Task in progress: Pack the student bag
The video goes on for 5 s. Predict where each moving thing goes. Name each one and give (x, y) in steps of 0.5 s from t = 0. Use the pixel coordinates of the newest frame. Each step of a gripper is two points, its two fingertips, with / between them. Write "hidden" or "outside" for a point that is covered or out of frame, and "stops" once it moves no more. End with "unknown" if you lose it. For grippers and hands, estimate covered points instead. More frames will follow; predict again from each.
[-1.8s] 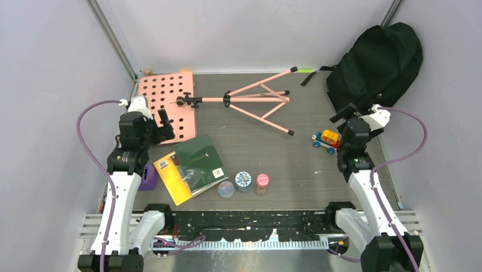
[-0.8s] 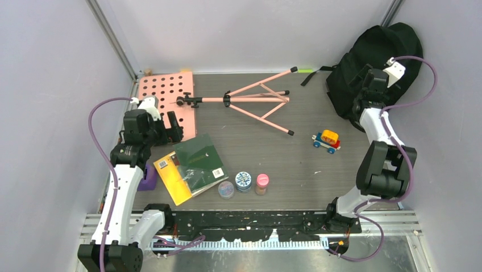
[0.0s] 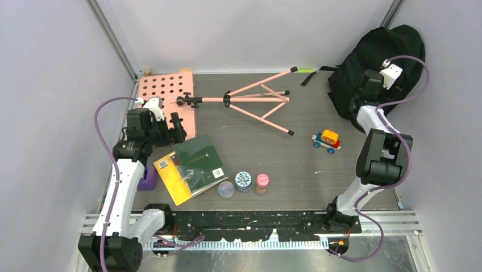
black backpack: (377, 71) (375, 69) (368, 58) (342, 49) (292, 54) (256, 58) (252, 61) (221, 90) (219, 109) (236, 110) (244, 110)
dark green book: (200, 163) (200, 163) (200, 163) (200, 163) (200, 163) (200, 163) (200, 163) (205, 160) (209, 158) (212, 156) (215, 155)
robot's left gripper: (164, 136)/(186, 133) (164, 136)/(186, 133) (164, 136)/(186, 133) (167, 136)/(188, 134) (165, 132)/(187, 131) (163, 132)/(185, 130) (162, 132)/(185, 130) (156, 131)/(179, 129) (165, 124)/(187, 124) (183, 104)/(201, 104) (215, 112)/(232, 124)
robot's right gripper: (369, 88)/(388, 100) (378, 84)/(383, 87) (381, 69)/(381, 69) (354, 24)/(355, 24) (279, 52)/(279, 52) (251, 61)/(251, 61) (260, 48)/(261, 48) (221, 86)/(221, 86) (234, 107)/(235, 107) (242, 120)/(259, 111) (259, 115)/(282, 110)

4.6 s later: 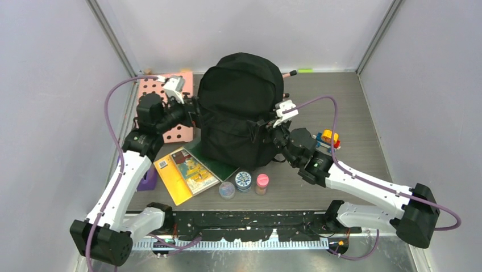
robot's left gripper: (198, 108)/(216, 112) (222, 113)/(239, 127) (247, 124)/(264, 140) (249, 133)/(266, 144) (255, 133)/(271, 143) (259, 128)/(275, 138) (261, 129)/(271, 135) (264, 131)/(266, 132) (263, 132)/(264, 132) stops
robot's right gripper: (248, 122)/(267, 114) (267, 111)/(291, 107) (296, 108)/(318, 111) (282, 133)/(295, 133) (278, 124)/(286, 124) (278, 126)/(283, 126) (276, 127)/(281, 127) (273, 126)/(275, 126) (276, 125)/(276, 125) (280, 114)/(280, 114) (280, 102)/(280, 102)

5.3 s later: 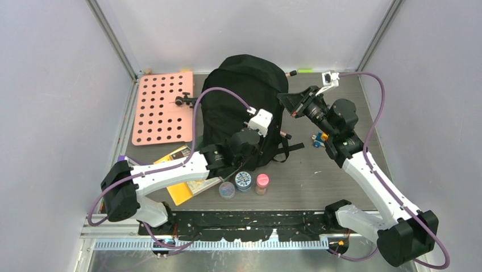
robot's left gripper: (262, 134)/(263, 134) (263, 134)/(264, 134) (264, 135)/(265, 136) (264, 135)/(264, 136) (244, 132)/(259, 140) (235, 118)/(253, 125) (257, 99)/(269, 104) (262, 85)/(271, 89) (265, 85)/(270, 87) (264, 84)/(268, 86) (268, 87)/(269, 88)
robot's right gripper: (279, 95)/(279, 95) (270, 88)/(270, 88) (260, 83)/(260, 83) (249, 82)/(249, 82) (253, 83)/(265, 79) (277, 85)/(298, 81) (277, 107)/(297, 105) stops

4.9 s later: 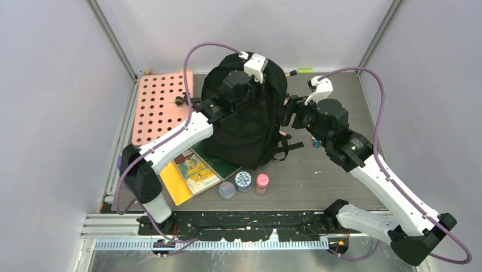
robot's left gripper: (267, 87)/(269, 88) (266, 85)/(266, 85) (259, 81)/(260, 81) (260, 83)/(261, 83) (246, 80)/(247, 81) (235, 80)/(236, 80) (213, 83)/(213, 83) (216, 93)/(216, 93) (218, 95)/(219, 95) (218, 95)/(219, 95) (213, 98)/(213, 98)
robot's right gripper: (278, 110)/(295, 108) (273, 110)/(290, 107) (269, 96)/(283, 93) (274, 88)/(274, 88) (279, 93)/(279, 92) (281, 94)/(281, 93) (283, 94)/(283, 94) (273, 95)/(291, 90) (257, 88)/(276, 75) (257, 88)/(270, 77) (269, 77)/(269, 76)

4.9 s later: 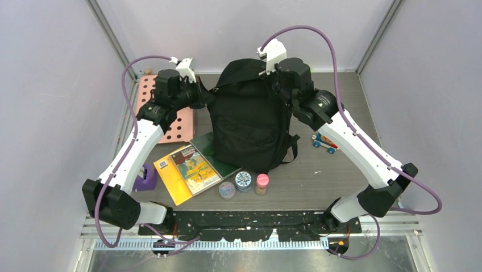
robot's left gripper: (213, 97)/(214, 97) (209, 111)/(209, 111) (207, 121)/(207, 121) (204, 119)/(214, 120) (229, 96)/(242, 110) (244, 90)/(250, 97) (234, 101)/(235, 102) (214, 127)/(215, 128) (201, 145)/(206, 148) (213, 121)/(227, 132) (251, 131)/(256, 139)
robot's right gripper: (268, 77)/(269, 77) (275, 74)/(275, 74) (278, 72)/(279, 72) (279, 72)/(279, 72) (279, 73)/(280, 73) (278, 73)/(278, 73) (282, 73)/(283, 73) (288, 71)/(288, 71) stops

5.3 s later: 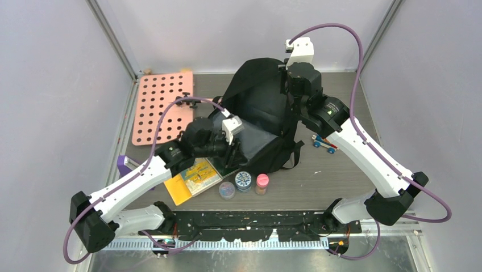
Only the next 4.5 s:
dark green book: (217, 153) (217, 153) (217, 153) (217, 153) (217, 153) (217, 153) (217, 151) (216, 149) (202, 141) (185, 131)
robot's left gripper: (244, 154)/(247, 159) (234, 154)/(241, 161) (209, 115)/(228, 126) (183, 132)/(197, 125) (187, 133)/(196, 125) (191, 138)/(197, 132) (195, 140)/(199, 136) (195, 132)/(196, 130) (181, 119)/(182, 117) (161, 113)/(163, 112)
robot's right gripper: (289, 72)/(289, 72) (289, 72)/(289, 72) (290, 72)/(290, 72) (290, 72)/(290, 72) (291, 72)/(291, 72) (290, 72)/(290, 72) (290, 72)/(290, 72) (290, 72)/(290, 72) (289, 73)/(293, 73) (280, 74)/(304, 72)

